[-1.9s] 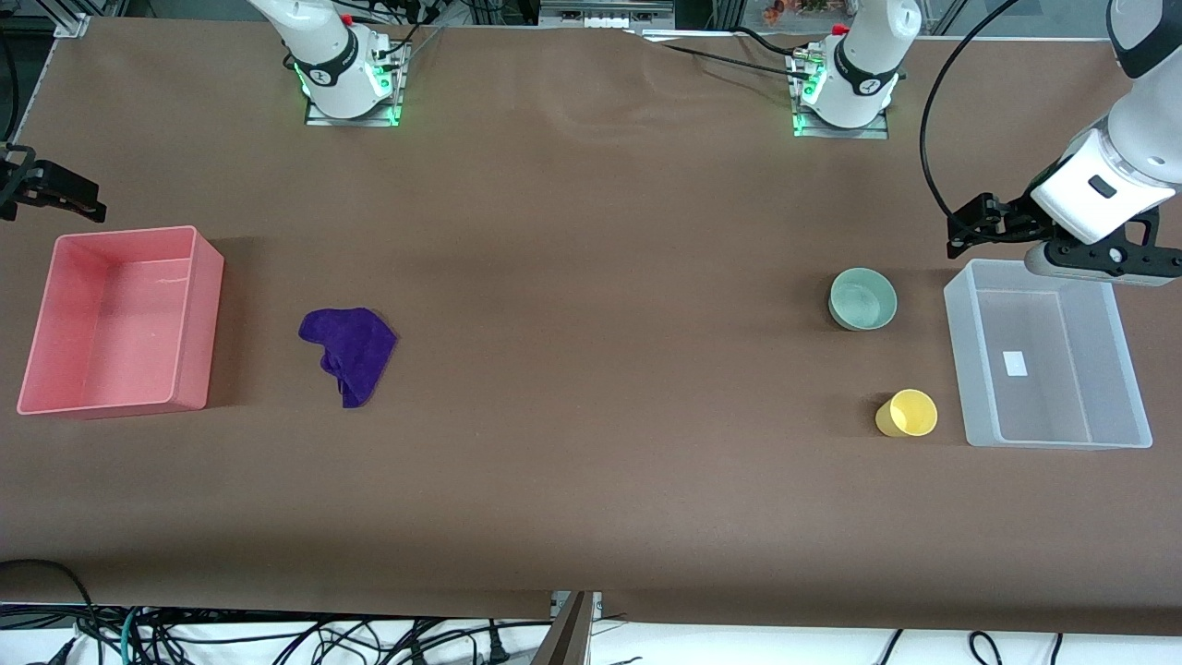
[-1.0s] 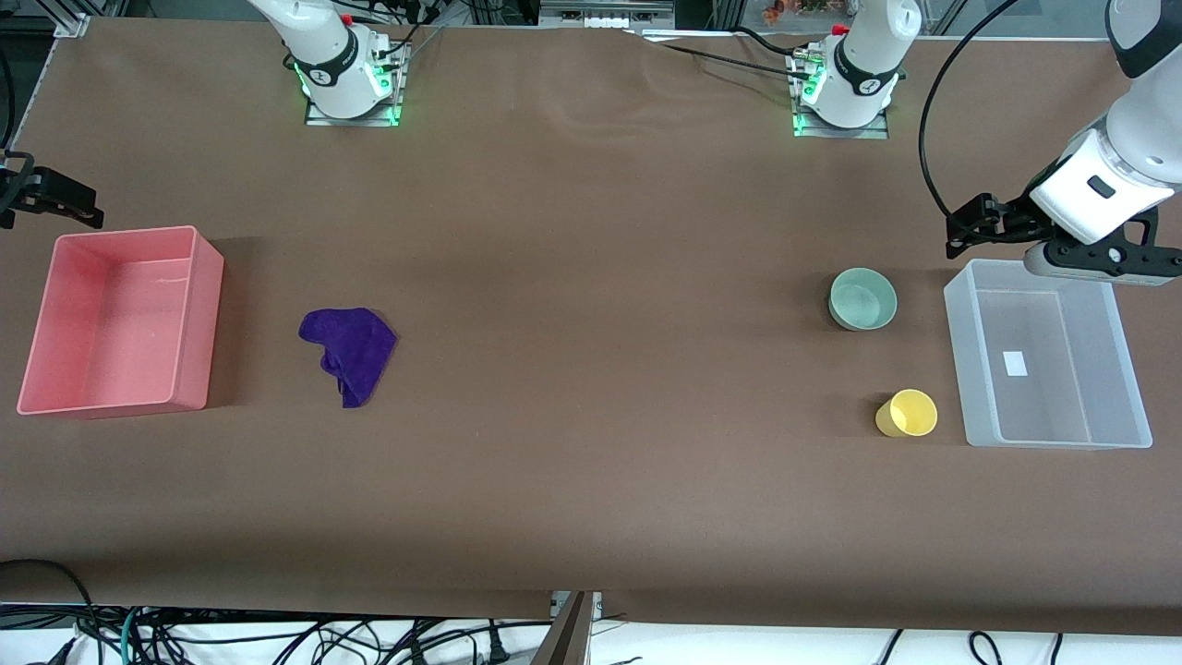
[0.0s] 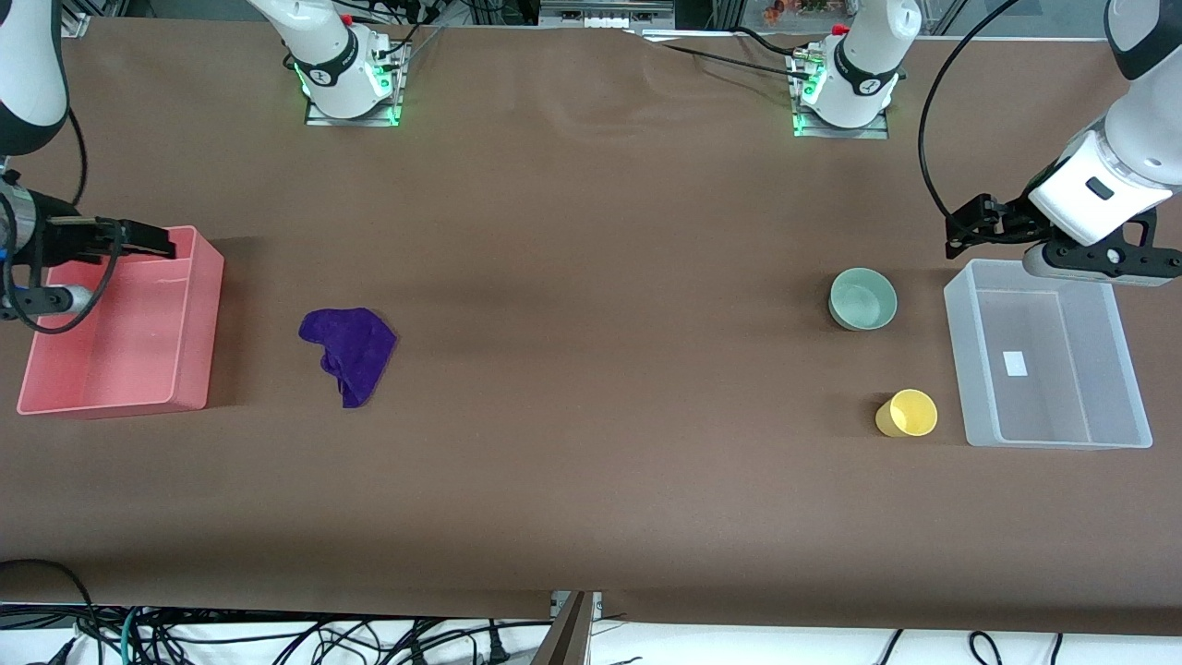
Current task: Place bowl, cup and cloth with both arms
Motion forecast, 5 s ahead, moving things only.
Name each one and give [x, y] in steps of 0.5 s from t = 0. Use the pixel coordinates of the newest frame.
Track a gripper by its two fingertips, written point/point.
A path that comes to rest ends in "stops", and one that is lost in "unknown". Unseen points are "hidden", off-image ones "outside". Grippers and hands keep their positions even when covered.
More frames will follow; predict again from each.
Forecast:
purple cloth: [349, 351] [349, 351] [349, 351] [349, 351] [349, 351] [334, 350] [194, 313] [111, 301] [133, 316] [148, 321] [148, 321]
green bowl: [863, 299] [863, 299] [863, 299] [863, 299] [863, 299] [860, 295] [878, 294] [952, 301] [1031, 318] [1038, 336] [1029, 343]
robot's left gripper: [951, 251]/[1023, 258] [942, 273]/[1010, 278] [902, 295]/[959, 302] [873, 290]/[920, 296] [868, 291]/[902, 296] [879, 296]/[885, 298] [892, 302]/[894, 302] [980, 315]/[982, 315] [1071, 330]/[1073, 331] [1072, 353]/[1073, 354] [1052, 349]/[1079, 365]
robot's right gripper: [102, 256]/[170, 252] [215, 288]/[271, 291] [261, 306]/[312, 309] [293, 330]/[340, 332] [323, 350]/[363, 351] [338, 358]/[344, 358] [174, 314]/[178, 313] [77, 301]/[81, 300] [108, 315]/[118, 314] [60, 324]/[110, 317] [72, 321]/[134, 315]

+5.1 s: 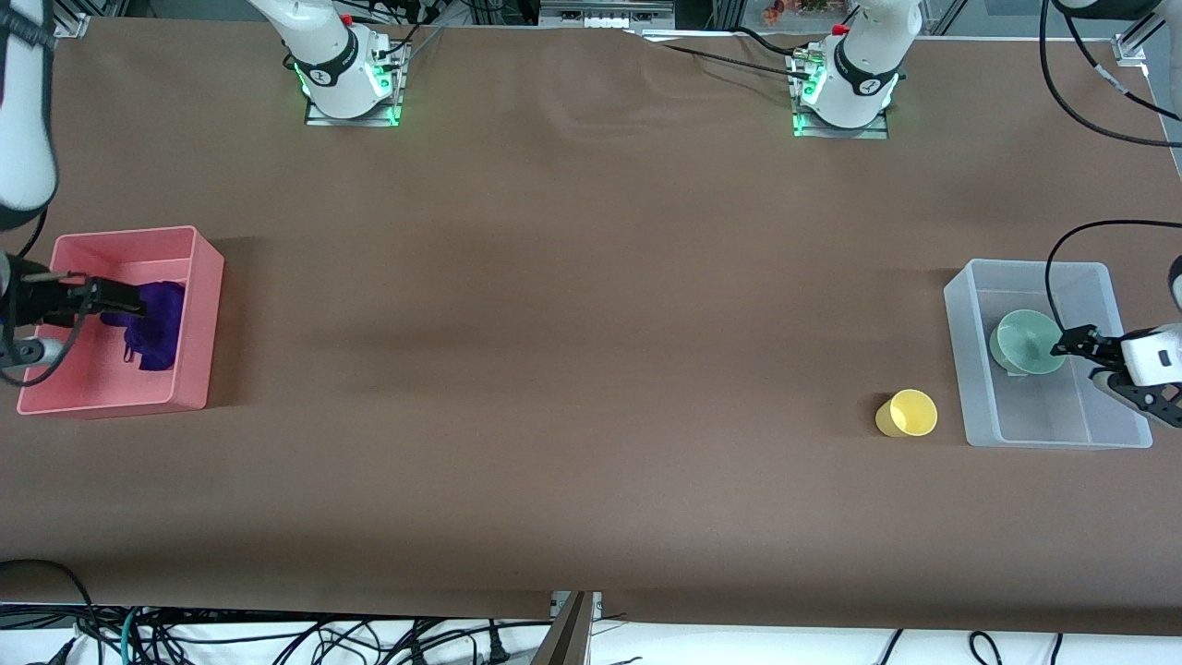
yellow cup: [907, 414] [907, 414] [907, 414] [907, 414] [912, 414] [939, 412] [1013, 363] [1069, 344] [1048, 341] [1037, 345] [1038, 344]
robot's left gripper: [1057, 351]/[1092, 372] [1000, 372]/[1057, 397] [925, 410]/[976, 432] [914, 411]/[956, 434] [922, 426]/[929, 429] [955, 423]/[956, 424] [1039, 373]/[1041, 374] [1088, 356]/[1090, 357] [1068, 350]/[1070, 351] [1055, 351]/[1067, 359] [1054, 334]/[1104, 368]
robot's right gripper: [75, 319]/[142, 309] [40, 294]/[120, 280] [18, 274]/[104, 262] [65, 236]/[139, 235] [56, 230]/[130, 231] [49, 229]/[123, 231] stops

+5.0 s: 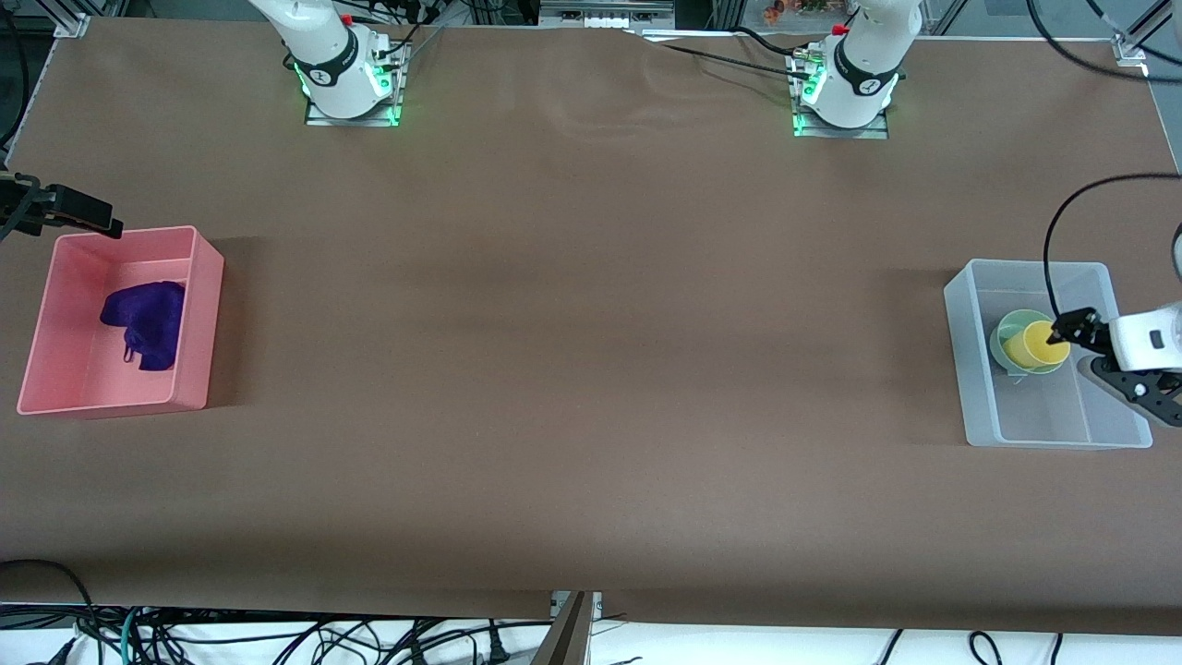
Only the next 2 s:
robot's left gripper: [1054, 337]/[1102, 369] [1027, 273]/[1095, 295] [1005, 231]/[1078, 248] [961, 231]/[1031, 246] [967, 227]/[1040, 241]

